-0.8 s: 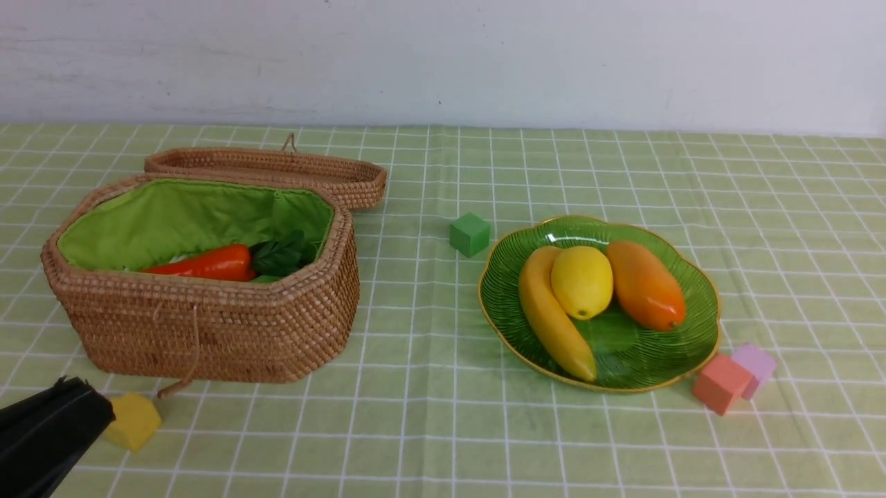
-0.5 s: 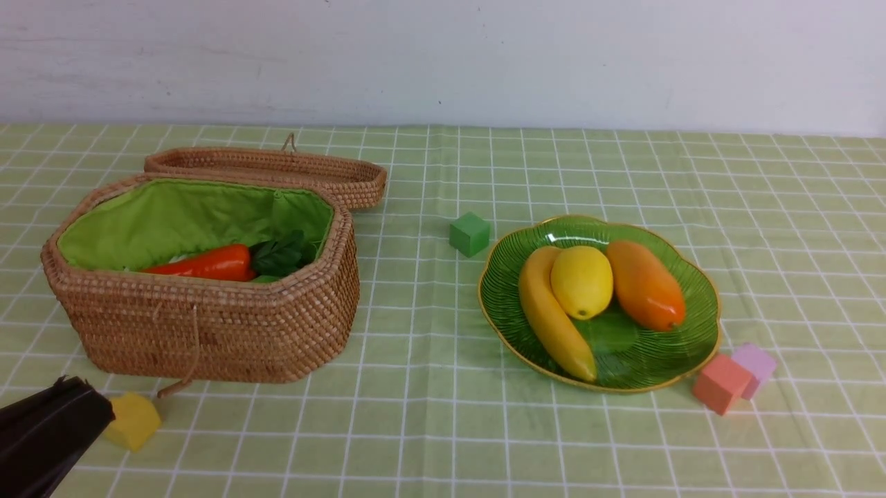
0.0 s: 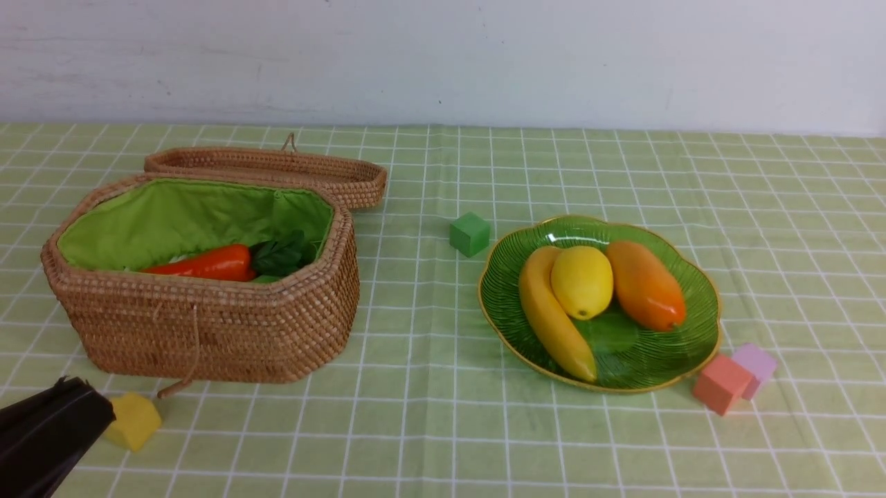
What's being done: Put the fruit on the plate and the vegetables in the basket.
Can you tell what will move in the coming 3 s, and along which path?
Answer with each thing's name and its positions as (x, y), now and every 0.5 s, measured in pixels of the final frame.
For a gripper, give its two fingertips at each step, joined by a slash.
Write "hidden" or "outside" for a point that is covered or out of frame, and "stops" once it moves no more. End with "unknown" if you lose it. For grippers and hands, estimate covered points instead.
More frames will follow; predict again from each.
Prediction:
robot's left gripper: (95, 404)/(97, 406) (94, 404)/(97, 406) (44, 373)/(44, 373) outside outside stops

